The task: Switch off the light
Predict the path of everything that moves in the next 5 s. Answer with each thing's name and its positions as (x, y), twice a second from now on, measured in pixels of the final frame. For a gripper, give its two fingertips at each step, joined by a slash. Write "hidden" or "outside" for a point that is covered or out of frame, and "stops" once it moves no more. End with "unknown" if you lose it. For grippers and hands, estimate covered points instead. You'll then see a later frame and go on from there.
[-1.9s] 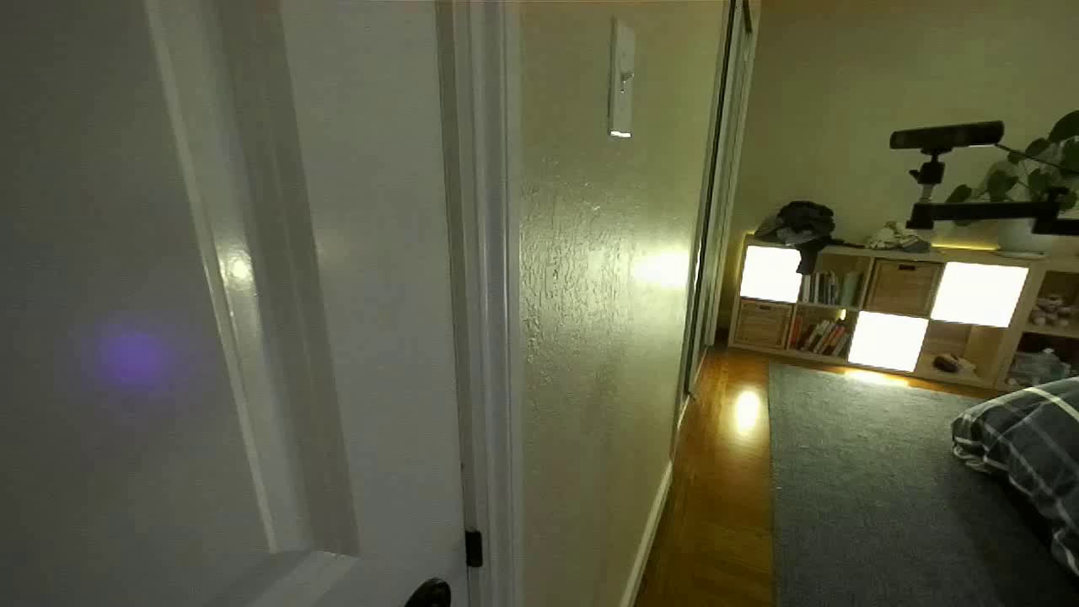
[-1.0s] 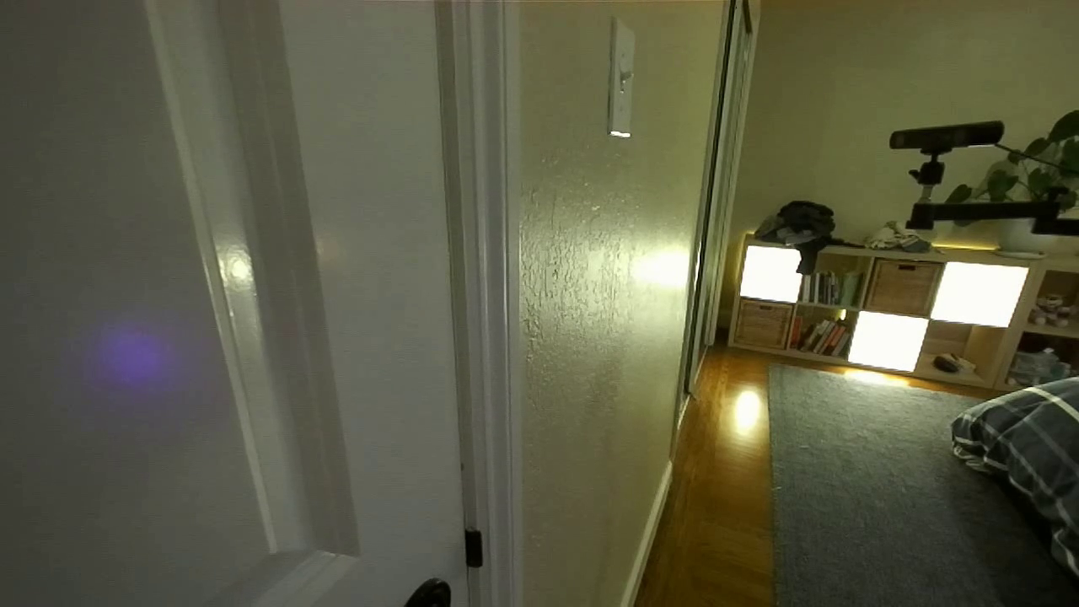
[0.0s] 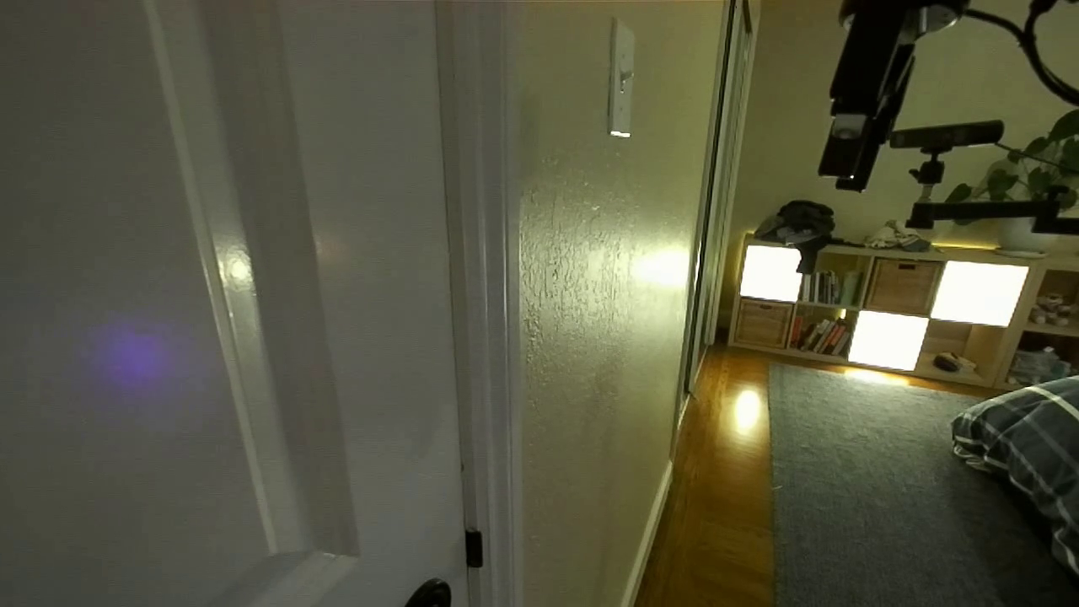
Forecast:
gripper: (845, 195)/(830, 183) (836, 192)/(818, 180) (796, 181)/(769, 178) (724, 164)/(685, 156) (677, 111)/(645, 100) (659, 75)/(648, 70) (639, 65)/(635, 63) (633, 71)/(629, 70) (640, 104)/(637, 103) (641, 94)/(638, 93) (648, 73)/(645, 73)

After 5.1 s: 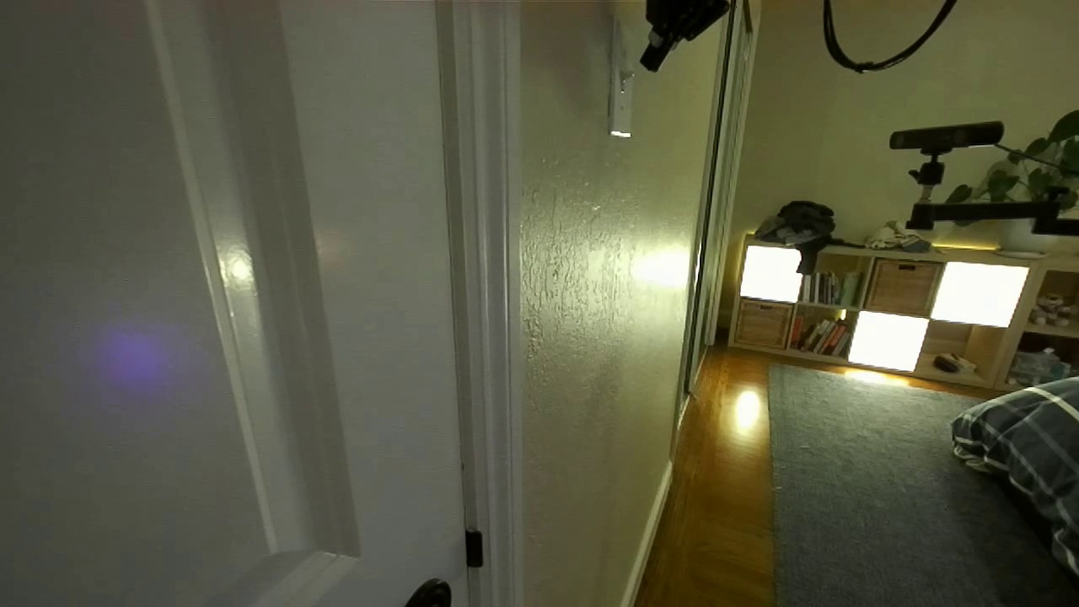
gripper: (648, 70)/(645, 69) (641, 58)/(639, 57) (641, 62)/(638, 61) (638, 76)/(635, 75) (634, 93)/(631, 93) (635, 92)/(632, 92) (644, 80)/(641, 79) (650, 53)/(647, 52) (647, 55)/(644, 54) (633, 70)/(630, 69) (634, 89)/(631, 88)

